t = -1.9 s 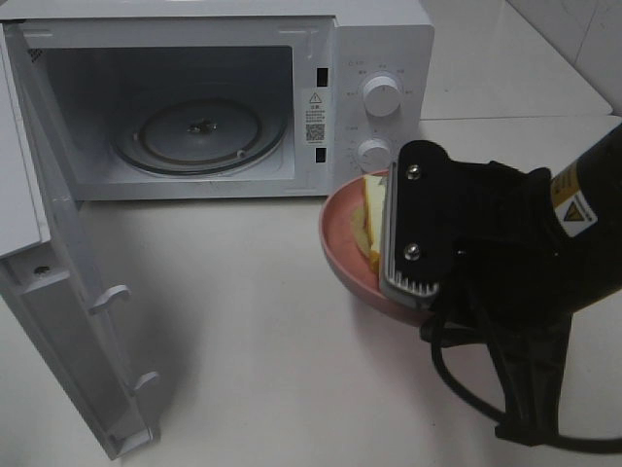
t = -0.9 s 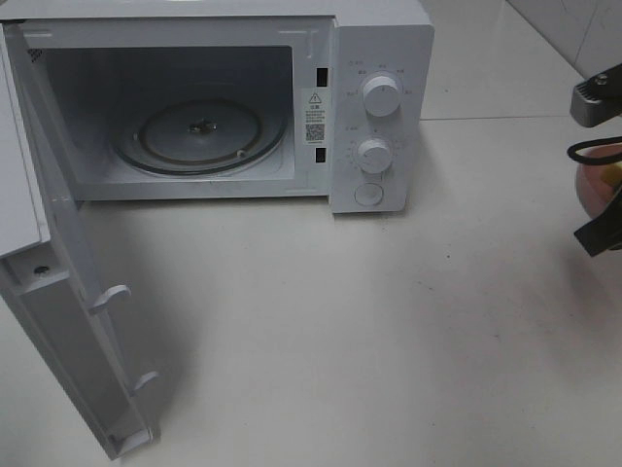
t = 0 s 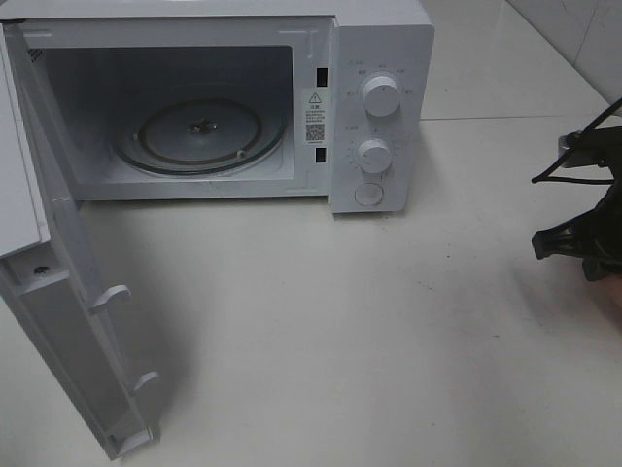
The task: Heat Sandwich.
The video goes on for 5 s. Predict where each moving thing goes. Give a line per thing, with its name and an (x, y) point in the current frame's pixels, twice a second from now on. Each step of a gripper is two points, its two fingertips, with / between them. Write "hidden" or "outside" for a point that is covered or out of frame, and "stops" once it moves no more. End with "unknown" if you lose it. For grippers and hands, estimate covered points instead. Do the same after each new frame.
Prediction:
pink plate with sandwich: (617, 295) (608, 283) (606, 281) stops
right gripper: (614, 261)/(593, 277) (597, 269)/(571, 281) (589, 266)/(559, 275) (590, 222)/(554, 225) (608, 121)/(570, 128) (612, 90)/(592, 103) outside outside outside outside outside

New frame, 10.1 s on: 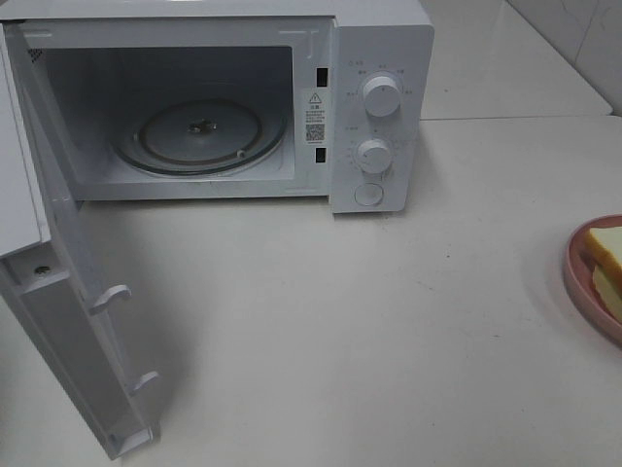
white microwave door: (56, 248) (56, 248) (56, 248) (84, 233) (122, 201) (160, 169) (169, 147) (172, 136) (172, 133) (173, 128) (173, 124)
left gripper: outside outside outside (39, 207)/(43, 219) (84, 185)/(89, 195) (129, 163)/(136, 171) (120, 139)/(126, 148) (119, 121)/(126, 129) (159, 132)/(168, 138) (194, 134)/(204, 137) (206, 125)/(217, 128)

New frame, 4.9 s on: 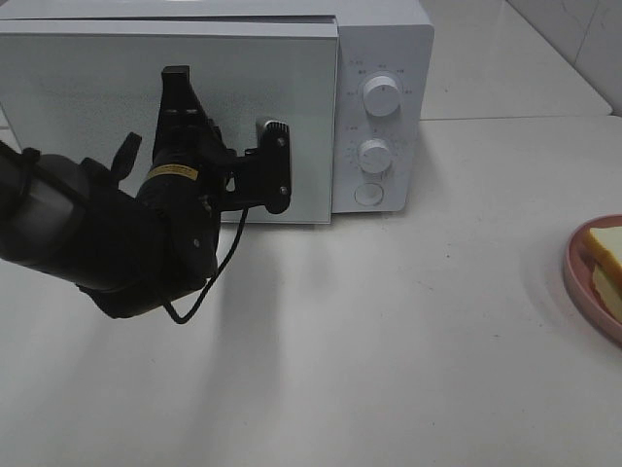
left gripper: (206, 126)/(217, 129) (208, 121)/(219, 124) (197, 117)/(208, 120) (197, 117)/(208, 120) (204, 128)/(215, 132) (262, 167)/(268, 178) (374, 206)/(370, 233) (342, 209)/(350, 251) (235, 217)/(244, 281) (57, 162)/(77, 244) outside

